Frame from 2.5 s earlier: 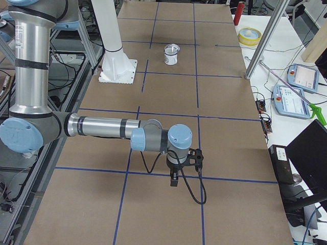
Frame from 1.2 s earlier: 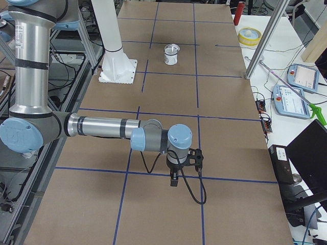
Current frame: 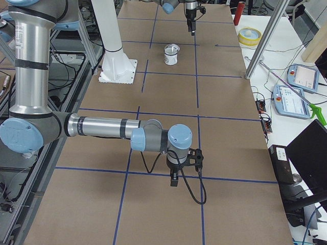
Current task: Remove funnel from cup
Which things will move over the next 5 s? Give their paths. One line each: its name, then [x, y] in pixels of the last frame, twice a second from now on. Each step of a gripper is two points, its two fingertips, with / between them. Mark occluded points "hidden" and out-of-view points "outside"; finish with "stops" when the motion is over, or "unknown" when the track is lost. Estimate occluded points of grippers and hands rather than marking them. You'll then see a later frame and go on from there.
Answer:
clear funnel: [171, 51] [171, 51] [171, 51] [172, 50] [176, 41] [180, 33] [189, 36] [200, 42] [210, 49] [212, 51] [212, 52]
robot's left gripper: [188, 34]/[191, 38] [177, 46]/[180, 52] [171, 52]/[174, 58] [171, 55]/[172, 57] [171, 52]/[171, 53] [180, 35]/[180, 35] [201, 36]/[201, 36] [213, 43]/[213, 43] [214, 48]/[215, 48] [214, 49]/[215, 49] [211, 49]/[216, 47]

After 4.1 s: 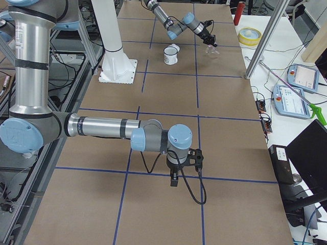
robot's left gripper: [214, 48]/[215, 48] [214, 49]/[215, 49] [211, 48]/[216, 46] [200, 41]/[204, 42] [184, 28]/[185, 32] [174, 33]/[174, 37] [171, 40]/[171, 45] [173, 45]/[173, 49] stops

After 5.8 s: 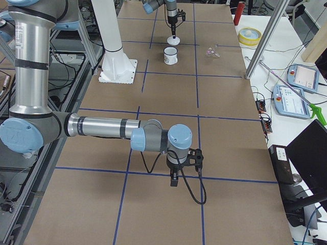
white lid with knob: [174, 40] [175, 41] [175, 43] [173, 46] [171, 48] stops
robot's left gripper: [173, 30]/[173, 32] [174, 31]/[174, 34] [175, 43]/[175, 45] [172, 45]/[173, 48] [171, 46]/[172, 48] [170, 46]/[171, 49] [170, 47]/[171, 49] [171, 45]/[172, 49] [176, 36]/[179, 41] [186, 33]/[190, 35] [191, 17]/[191, 21]

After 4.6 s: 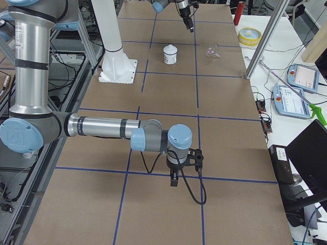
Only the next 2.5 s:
robot's left gripper: [188, 31]/[191, 34] [193, 9]/[191, 14] outside outside stops

